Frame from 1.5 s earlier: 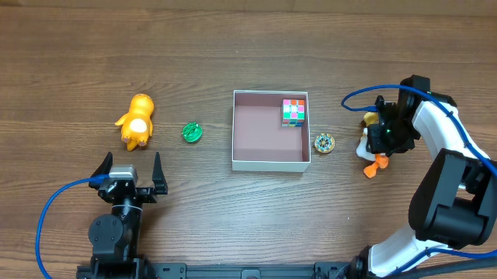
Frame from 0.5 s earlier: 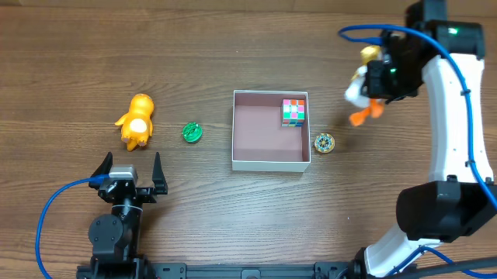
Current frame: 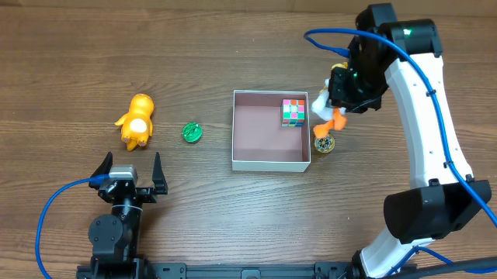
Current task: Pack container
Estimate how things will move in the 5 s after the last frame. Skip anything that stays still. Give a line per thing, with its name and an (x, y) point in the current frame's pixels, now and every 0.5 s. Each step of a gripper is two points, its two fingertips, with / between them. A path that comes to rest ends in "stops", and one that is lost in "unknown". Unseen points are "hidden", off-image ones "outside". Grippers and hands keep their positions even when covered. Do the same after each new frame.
white plush duck: (332, 101) (317, 110) (303, 119) (297, 124) (297, 126) (297, 129) (296, 129) (292, 129) (291, 131) (291, 136) (291, 137)
robot's right gripper: (327, 107)/(335, 109) (300, 106)/(308, 109) (296, 128)/(304, 130) (294, 127)/(302, 130) (289, 131)/(297, 132) (293, 132)/(301, 132) (292, 137)/(300, 137) (287, 137)/(294, 137) (287, 140)/(294, 140) (287, 147)/(295, 148) (285, 146)/(296, 148)

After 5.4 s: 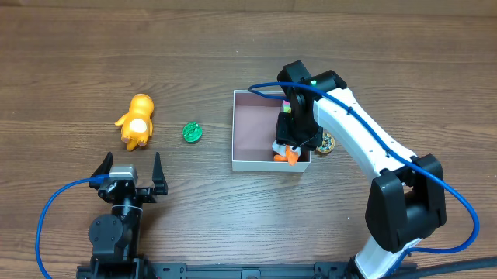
robot's right gripper: (282, 146)/(298, 148) (287, 143)/(294, 144) (289, 145)/(298, 147) (285, 144)/(301, 146) (287, 144)/(306, 146) (285, 144)/(311, 147) (285, 133)/(315, 137) (290, 127)/(315, 129) (290, 124)/(291, 124) (288, 139)/(288, 139) (284, 138)/(284, 138)

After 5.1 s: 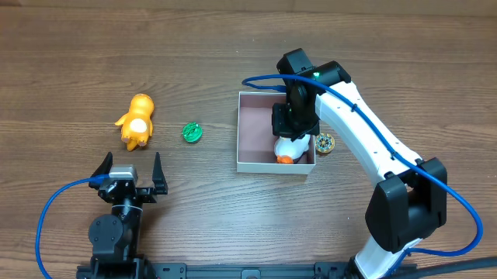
robot's right gripper: (283, 136)/(283, 136) (283, 141)/(283, 141) (286, 150)/(286, 150) (292, 150)/(292, 150) (293, 149)/(293, 149) (285, 121)/(289, 121) (334, 106)/(348, 108) (351, 116)/(351, 116) (344, 127)/(344, 127) (333, 135)/(333, 135) (329, 146)/(329, 146)

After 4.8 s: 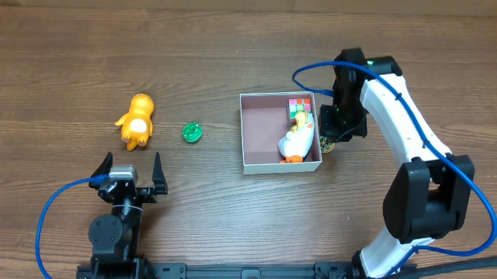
white plush duck: (297, 139) (297, 139) (297, 139) (297, 139) (296, 139) (294, 139) (294, 139) (294, 139) (292, 139) (288, 138) (287, 137)
white box with pink interior: (280, 133) (280, 133) (280, 133) (280, 133) (280, 133) (278, 132) (277, 131) (276, 131) (275, 131) (271, 130) (269, 129)
robot's right gripper: (329, 142)/(329, 142) (328, 146)/(328, 146) (324, 146)/(324, 146) (324, 145)/(324, 145) (321, 147)/(321, 147) (319, 146)/(319, 146) (320, 135)/(320, 135) (320, 126)/(320, 126) (316, 127)/(316, 127) (310, 125)/(310, 125) (312, 120)/(312, 120)

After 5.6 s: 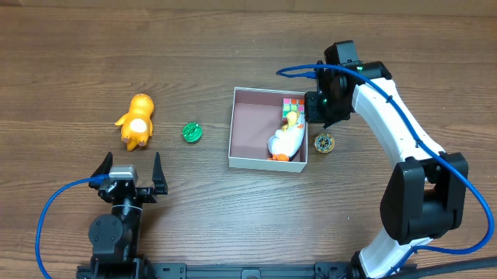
robot's right gripper: (310, 118)/(310, 118) (309, 117)/(309, 117) (309, 116)/(309, 116) (315, 110)/(315, 110) (314, 115)/(314, 115) (308, 113)/(308, 113) (307, 113)/(307, 113) (306, 113)/(306, 113) (305, 112)/(307, 111) (318, 96)/(330, 95) (331, 116)/(369, 123)

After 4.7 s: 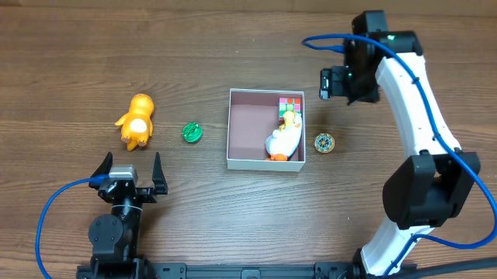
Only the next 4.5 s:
robot's right gripper: (322, 97)/(356, 99) (323, 111)/(359, 123) (330, 112)/(352, 138) (330, 128)/(344, 156) (318, 127)/(333, 156) (319, 127)/(332, 156) (320, 123)/(333, 154) (320, 121)/(333, 152) (316, 124)/(331, 154) (316, 132)/(332, 161)

